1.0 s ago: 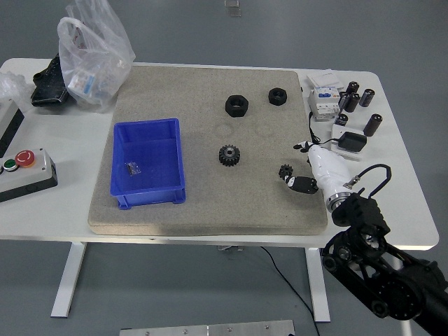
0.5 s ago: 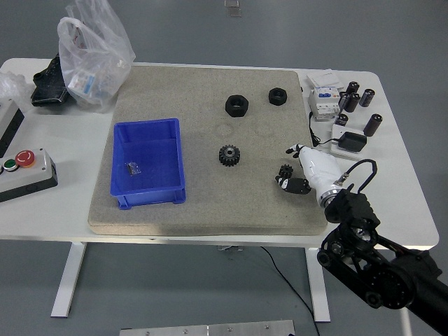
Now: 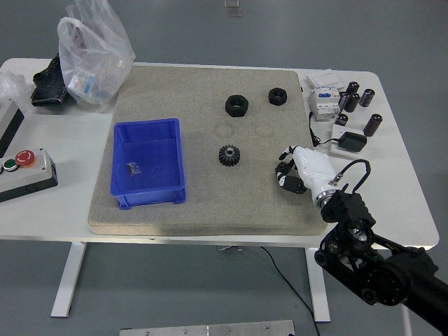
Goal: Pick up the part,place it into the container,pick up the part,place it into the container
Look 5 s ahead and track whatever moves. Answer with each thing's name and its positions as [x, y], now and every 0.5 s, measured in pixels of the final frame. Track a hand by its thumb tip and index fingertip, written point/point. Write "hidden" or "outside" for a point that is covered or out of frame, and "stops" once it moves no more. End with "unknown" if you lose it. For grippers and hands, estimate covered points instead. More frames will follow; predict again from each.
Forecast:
small black gear: [283, 169] [247, 157] [165, 148] hidden [176, 186] stops
large black gear: [229, 155] [229, 155] [229, 155] [229, 155] [229, 155] [229, 155] [229, 156] [222, 147] [198, 138] [167, 154] [146, 154]
white five-fingered robot hand: [278, 173]/[280, 158] [244, 163]/[243, 148] [165, 158]/[158, 139] [158, 169]/[144, 139] [194, 148]/[186, 104] [215, 165]/[212, 123] [224, 171]/[223, 138] [223, 157]/[219, 136] [199, 150]/[191, 125] [168, 165]/[154, 134] [178, 136]/[165, 106]

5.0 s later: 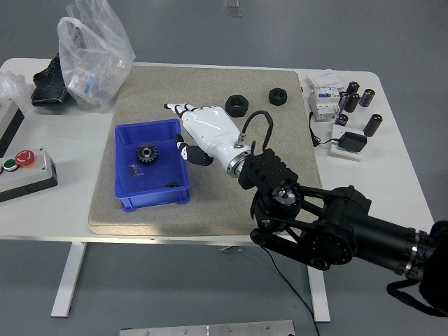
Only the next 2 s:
small translucent part: [136, 171] [135, 181] stops
white five-fingered robot hand: [178, 136]/[165, 106] [247, 118]/[251, 92] [296, 123]/[297, 113] [313, 129]/[317, 114] [307, 131]/[310, 115]

